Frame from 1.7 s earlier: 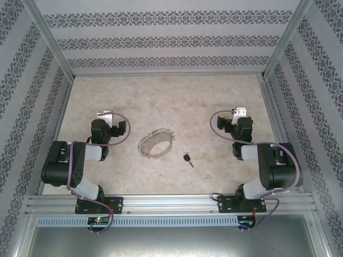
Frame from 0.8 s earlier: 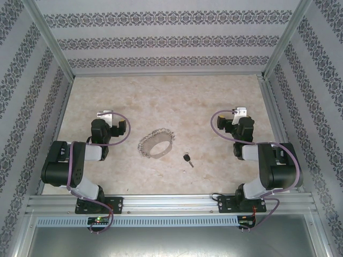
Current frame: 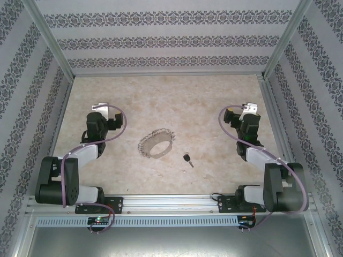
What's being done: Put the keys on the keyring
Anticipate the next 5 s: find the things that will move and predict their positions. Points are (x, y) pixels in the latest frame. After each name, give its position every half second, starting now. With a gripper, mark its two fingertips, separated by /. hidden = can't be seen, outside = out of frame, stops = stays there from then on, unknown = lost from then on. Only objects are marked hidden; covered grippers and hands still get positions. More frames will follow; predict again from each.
robot's left gripper: (99, 113)/(118, 113) (96, 108)/(115, 104) (108, 115)/(124, 108) (134, 129)/(151, 127) (150, 133)/(164, 138) (161, 138)/(167, 141) (164, 138)/(169, 141) (165, 136)/(171, 139) (168, 137)/(172, 140) (169, 142)/(172, 144) (171, 141)/(173, 143)
robot's right gripper: (231, 109)/(250, 113) (239, 108)/(256, 117) (226, 112)/(238, 118) (198, 127)/(208, 130) (197, 129)/(207, 134) (196, 130)/(208, 134) (201, 128)/(215, 133) (209, 127)/(222, 134) (205, 129)/(216, 135) stops

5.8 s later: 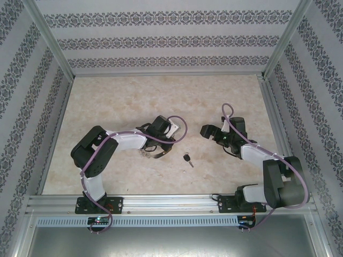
metal plate with keyrings: (156, 143) (156, 143) (156, 143) (156, 143) (156, 143) (156, 143) (156, 143) (156, 143) (158, 142) (159, 141) (168, 137)
robot's left gripper: (172, 142)/(172, 142) (174, 133)/(174, 133) (172, 135)/(176, 138) (168, 134)/(173, 137) (167, 137)/(172, 139) (168, 138)/(172, 140) (169, 139)/(173, 141) (170, 140)/(172, 141) (171, 139)/(173, 140) (173, 138)/(173, 138) (177, 129)/(177, 129)
robot's right gripper: (202, 130)/(214, 136) (196, 126)/(206, 130) (193, 127)/(202, 131) (193, 128)/(203, 131) (194, 128)/(203, 132) (194, 128)/(203, 132) (194, 128)/(203, 132) (195, 128)/(207, 133) (196, 127)/(208, 133) (193, 129)/(200, 132) (188, 124)/(190, 125)

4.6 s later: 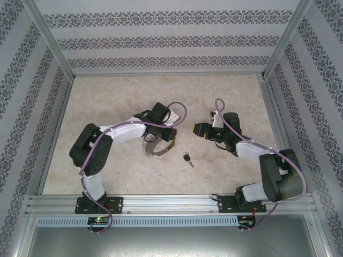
metal plate with keyrings: (160, 141) (170, 137) (183, 135) (183, 135) (183, 136) (181, 137) (180, 133) (178, 129) (177, 129) (180, 130) (181, 132)
robot's left gripper: (174, 136)/(174, 136) (177, 128)/(177, 128) (178, 125)/(178, 126) (178, 125)/(178, 125) (178, 123)/(179, 123) (179, 124)/(179, 124) (177, 121)/(180, 124) (171, 112)/(176, 116) (174, 115)/(178, 118) (177, 115)/(180, 118) (179, 114)/(181, 116)
robot's right gripper: (192, 128)/(198, 130) (186, 123)/(188, 123) (183, 123)/(185, 122) (181, 122)/(182, 122) (180, 123)/(182, 122) (181, 123)/(181, 123) (182, 120)/(182, 120) (184, 118)/(184, 118) stops

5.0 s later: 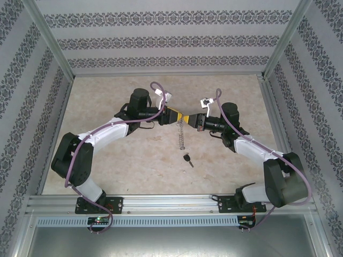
metal plate with keyrings: (181, 132) (181, 132) (181, 131) (181, 131) (181, 131) (182, 124) (184, 114) (187, 114) (186, 114) (185, 115) (187, 110)
robot's left gripper: (179, 114)/(181, 116) (179, 116)/(181, 118) (181, 116)/(181, 116) (181, 116)/(182, 116) (183, 117)/(183, 117) (183, 115)/(183, 115) (185, 98)/(185, 98) (186, 99)/(187, 99) (187, 99)/(187, 99) (187, 99)/(187, 99) (180, 87)/(184, 91)
robot's right gripper: (184, 118)/(184, 118) (184, 118)/(184, 118) (184, 117)/(185, 117) (185, 117)/(185, 117) (185, 118)/(185, 118) (193, 107)/(196, 107) (192, 99)/(194, 98) (190, 99)/(192, 98) (190, 99)/(191, 99) (188, 101)/(188, 100) (192, 95)/(192, 95)

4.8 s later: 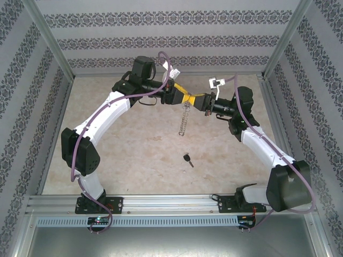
metal plate with keyrings: (185, 115) (191, 103) (189, 100) (186, 97) (185, 95) (185, 96) (187, 99) (190, 102) (188, 104) (189, 107) (191, 108)
robot's left gripper: (186, 94)/(188, 98) (176, 79)/(180, 81) (176, 74)/(178, 75) (179, 75)/(180, 75) (184, 79)/(185, 79) (184, 79)/(185, 79) (186, 77)/(186, 77) (189, 83)/(189, 83) (188, 89)/(188, 89) (188, 90)/(188, 90) (185, 84)/(188, 89)
robot's right gripper: (189, 98)/(189, 98) (194, 87)/(194, 86) (191, 78)/(191, 78) (189, 78)/(189, 78) (188, 79)/(188, 79) (187, 79)/(187, 79) (187, 78)/(188, 78) (199, 79)/(202, 78) (197, 85)/(198, 84) (190, 90)/(191, 89) (191, 91)/(191, 91)

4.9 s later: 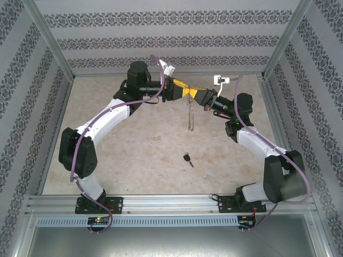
metal plate with keyrings: (191, 109) (190, 101) (192, 96) (191, 97) (191, 99) (192, 100) (196, 101) (194, 104) (192, 107) (194, 111) (194, 105)
robot's left gripper: (187, 88)/(189, 90) (181, 77)/(184, 78) (185, 76)/(186, 76) (189, 77)/(190, 77) (191, 78)/(191, 79) (192, 79)/(192, 79) (193, 84)/(194, 84) (194, 91)/(194, 91) (194, 92)/(194, 92) (194, 93)/(194, 93) (187, 85)/(190, 86)
robot's right gripper: (190, 90)/(190, 90) (196, 87)/(196, 87) (198, 80)/(198, 80) (196, 80)/(196, 80) (196, 80)/(196, 80) (195, 81)/(195, 80) (204, 78)/(206, 77) (201, 88)/(202, 88) (198, 94)/(199, 93) (195, 95)/(196, 95) (197, 91)/(197, 91)

